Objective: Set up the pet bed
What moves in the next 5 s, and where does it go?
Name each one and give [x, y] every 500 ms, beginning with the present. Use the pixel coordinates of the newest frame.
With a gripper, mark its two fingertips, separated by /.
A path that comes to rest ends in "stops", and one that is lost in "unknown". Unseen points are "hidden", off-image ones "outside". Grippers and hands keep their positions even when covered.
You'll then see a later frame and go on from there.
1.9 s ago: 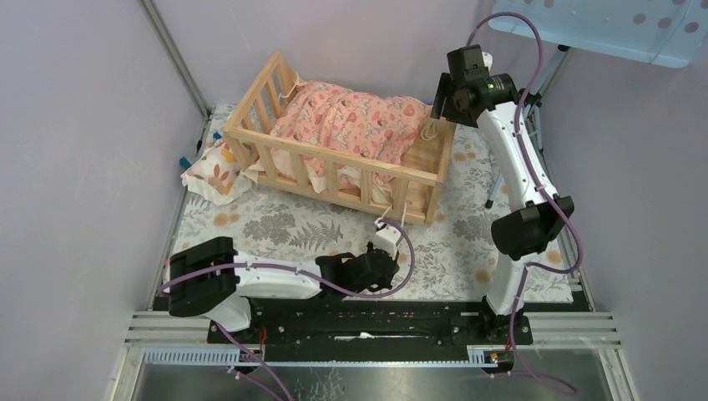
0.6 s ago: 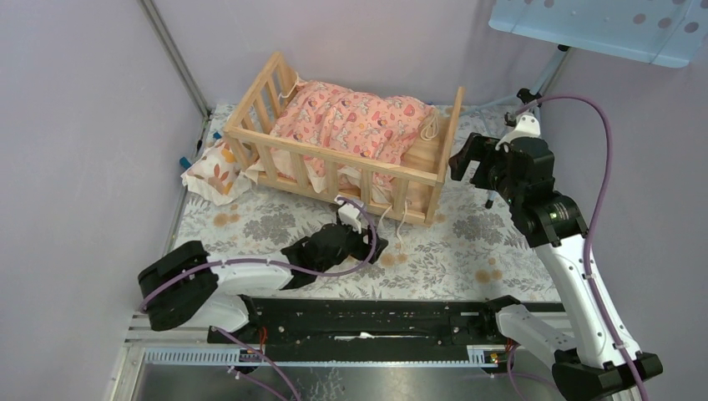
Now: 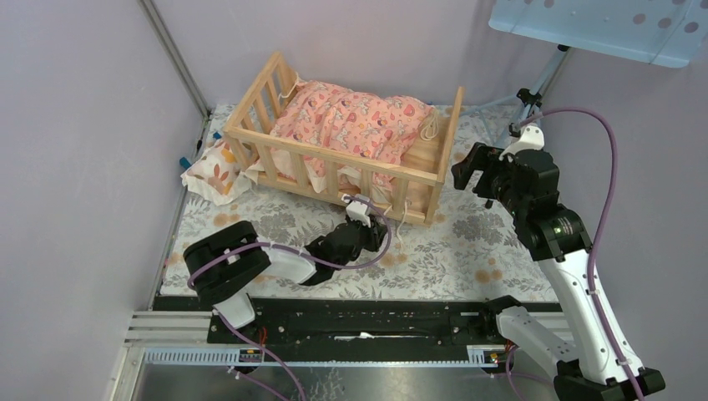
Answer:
robot's left gripper: [383, 224]/[388, 226] [384, 230]/[384, 230] [375, 256]/[376, 256] [366, 275]/[367, 276] [364, 276]/[365, 276] [367, 272]/[367, 273] [367, 271]/[367, 271] [367, 270]/[367, 270] [367, 263]/[368, 263] [361, 261]/[361, 261] [373, 262]/[373, 262]
robot's right gripper: [454, 167]/[486, 172] [461, 189]/[490, 193] [435, 226]/[451, 228] [416, 236]/[429, 237] [398, 240]/[415, 238] [395, 227]/[409, 225] [390, 212]/[401, 212] [400, 218]/[400, 218] [391, 220]/[391, 220] [391, 234]/[393, 235] [410, 235]/[422, 238]

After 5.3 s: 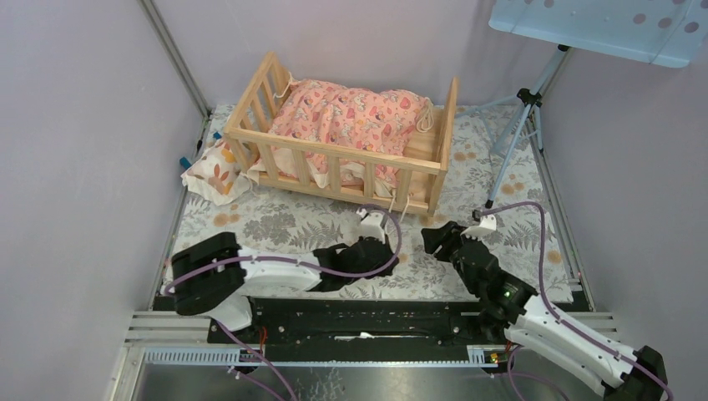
robot's left gripper: [397, 259]/[398, 259] [413, 260]/[431, 266] [380, 266]/[400, 275] [366, 252]/[388, 258] [375, 247]/[387, 250] [382, 249]/[382, 249] [377, 242]/[377, 242] [373, 238]/[373, 238] stops
robot's right gripper: [423, 230]/[437, 232] [433, 235]/[448, 238] [435, 235]/[452, 237] [434, 234]/[451, 236] [434, 234]/[450, 236] [433, 233]/[451, 234] [422, 225]/[445, 217] [394, 250]/[407, 227] [384, 255]/[391, 232] [379, 243]/[384, 225] [376, 234]/[380, 223]

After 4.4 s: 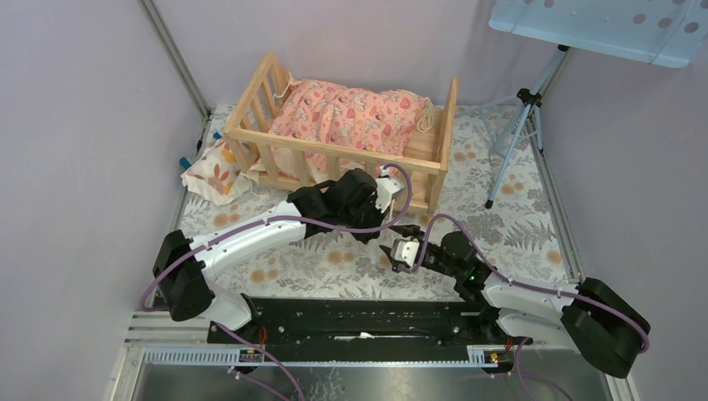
robot's left gripper: [378, 235]/[379, 235] [377, 236]/[378, 237] [377, 235]/[377, 235] [378, 222]/[384, 229] [358, 198]/[381, 211] [362, 203]/[381, 211] [378, 202]/[389, 206] [382, 200]/[392, 203] [381, 198]/[390, 200] [386, 196]/[391, 198] [391, 203]/[391, 203]
robot's right gripper: [379, 244]/[385, 225] [377, 235]/[380, 224] [377, 233]/[380, 223] [379, 229]/[379, 229] [380, 207]/[380, 207] [383, 197]/[383, 197] [385, 197]/[385, 197] [383, 200]/[383, 200] [382, 206]/[382, 206] [379, 208]/[379, 208] [378, 213]/[384, 208]

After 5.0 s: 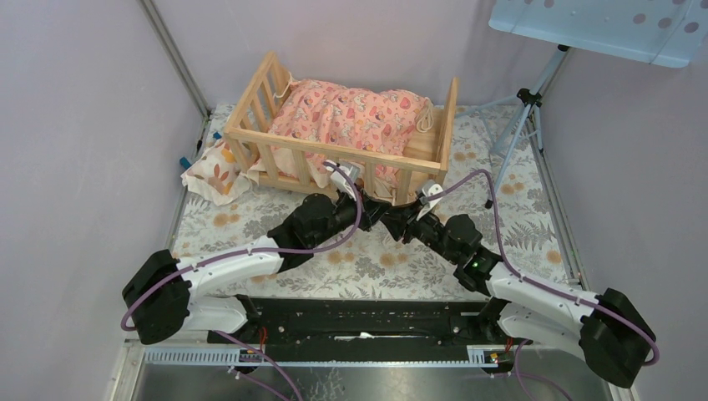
robot's left gripper: [391, 204]/[391, 204] [384, 223]/[384, 224] [381, 224]/[381, 225] [382, 225]/[382, 226] [374, 198]/[375, 199] [380, 212]/[380, 212] [379, 208]/[379, 208] [359, 210]/[378, 202] [344, 214]/[362, 202] [355, 212]/[367, 197] [370, 205]/[377, 189]
robot's right gripper: [378, 214]/[386, 208] [397, 212]/[408, 206] [389, 213]/[400, 208] [383, 202]/[394, 195] [387, 237]/[402, 218] [377, 229]/[388, 208] [375, 216]/[375, 215] [371, 207]/[371, 207] [375, 202]/[375, 202] [373, 199]/[373, 199] [371, 208]/[371, 208]

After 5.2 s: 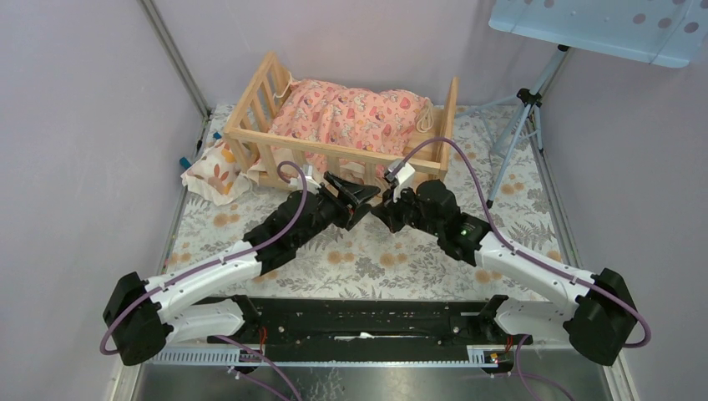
robot's left gripper: [372, 204]/[378, 188] [372, 205]/[377, 191] [373, 203]/[377, 195] [375, 205]/[379, 196] [377, 204]/[379, 199] [378, 207]/[381, 200] [378, 210]/[382, 200] [380, 211]/[383, 204] [382, 210]/[382, 209] [375, 218]/[376, 218] [374, 233]/[375, 233]
robot's right gripper: [372, 209]/[372, 209] [373, 209]/[373, 209] [373, 212]/[373, 212] [372, 213]/[372, 213] [373, 215]/[373, 215] [375, 216]/[375, 216] [376, 216]/[376, 216] [375, 219]/[375, 219] [375, 219]/[375, 219] [377, 229]/[391, 213] [401, 209]/[421, 205]

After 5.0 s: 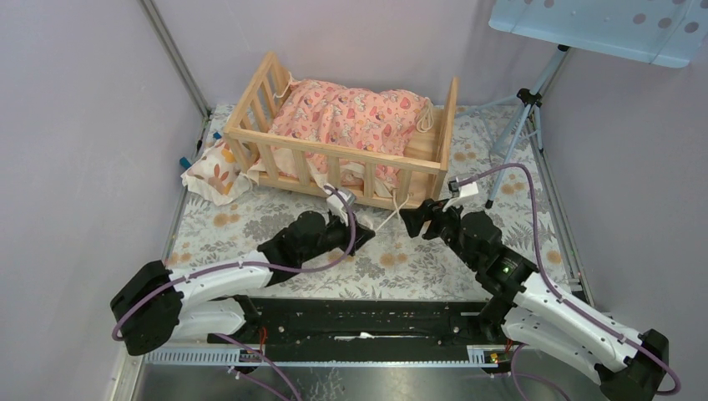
robot's right gripper: [401, 209]/[421, 204] [401, 218]/[419, 216] [399, 219]/[416, 218] [397, 215]/[410, 216] [404, 205]/[411, 211] [400, 207]/[406, 213] [406, 206]/[406, 206] [406, 204]/[410, 207] [393, 208]/[397, 211] stops

